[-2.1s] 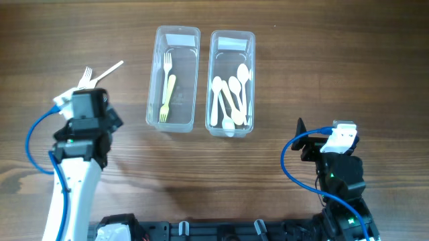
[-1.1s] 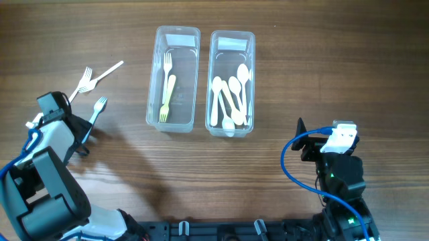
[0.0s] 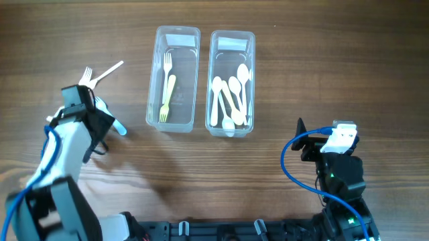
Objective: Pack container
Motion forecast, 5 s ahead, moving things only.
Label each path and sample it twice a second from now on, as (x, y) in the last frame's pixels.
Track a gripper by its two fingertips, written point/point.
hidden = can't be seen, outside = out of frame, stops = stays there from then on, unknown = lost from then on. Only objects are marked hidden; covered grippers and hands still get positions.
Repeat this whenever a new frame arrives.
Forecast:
light blue plastic fork: (111, 116) (111, 116) (111, 116) (111, 116) (111, 116) (105, 118) (105, 118) (101, 117) stops
left gripper: (79, 116)/(102, 129) (79, 98)/(99, 107) (86, 98)/(105, 111) (90, 100)/(107, 114) (97, 107)/(114, 123) (88, 107)/(102, 122) (88, 107)/(102, 122) (91, 108)/(101, 120) (85, 110)/(95, 120) (88, 112)/(96, 120) (92, 111)/(96, 118)

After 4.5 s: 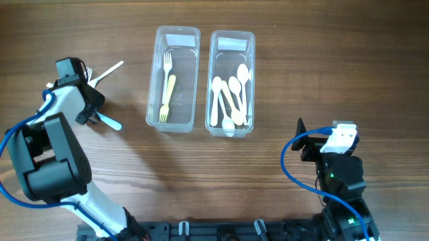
light blue plastic fork: (101, 117) (102, 118) (120, 88) (173, 98) (186, 102) stops
cream plastic fork: (101, 78) (101, 78) (101, 78) hidden (101, 78) (101, 78) (99, 76) (108, 76) (124, 78) (129, 79) (131, 80)
left gripper: (88, 112)/(96, 120) (92, 111)/(96, 118) (109, 71)/(114, 72) (145, 57)/(160, 60) (99, 52)/(121, 53) (91, 66)/(111, 68) (93, 73)/(111, 76) (103, 75)/(119, 78) (118, 76)/(132, 78) (112, 60)/(129, 58) (102, 59)/(120, 59)

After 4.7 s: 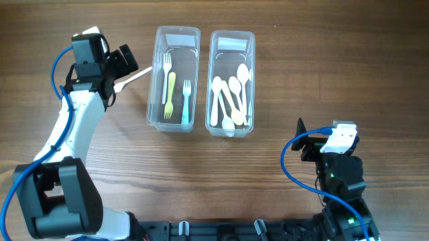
cream plastic fork: (131, 80) (131, 80) (135, 79) (136, 79) (136, 79) (136, 79) (136, 79) (133, 74) (154, 65) (174, 89) (176, 92)
left gripper: (107, 51)/(125, 47) (97, 67)/(116, 70) (105, 83)/(120, 89) (109, 74)/(125, 81) (114, 68)/(130, 78) (124, 78)/(136, 92) (130, 79)/(139, 86) (128, 76)/(134, 80) (147, 70)/(153, 73) (113, 60)/(131, 62) (89, 71)/(109, 74)

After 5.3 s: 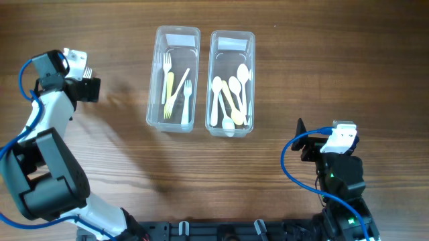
white plastic fork: (76, 90) (79, 90) (84, 89) (86, 86) (88, 81) (89, 76) (182, 74) (190, 70) stops
left gripper: (75, 80)/(95, 84) (50, 90)/(69, 92) (63, 94)/(81, 97) (73, 91)/(87, 93) (78, 81)/(89, 81) (84, 70)/(90, 70) (168, 62)/(179, 65) (77, 40)/(102, 42) (59, 50)/(84, 52) stops

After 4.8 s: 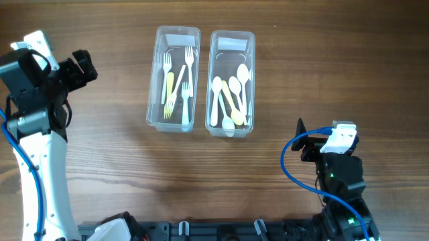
left gripper: (58, 51)/(83, 52) (58, 51)/(83, 52) (58, 52)/(83, 53) (58, 53)/(84, 54) (70, 72)/(102, 75) (90, 103)/(132, 109) (114, 122)/(154, 129) (122, 125)/(160, 134) (118, 125)/(157, 133) stops
right gripper: (300, 118)/(350, 125) (303, 123)/(347, 120) (300, 124)/(343, 119) (297, 125)/(339, 119) stops

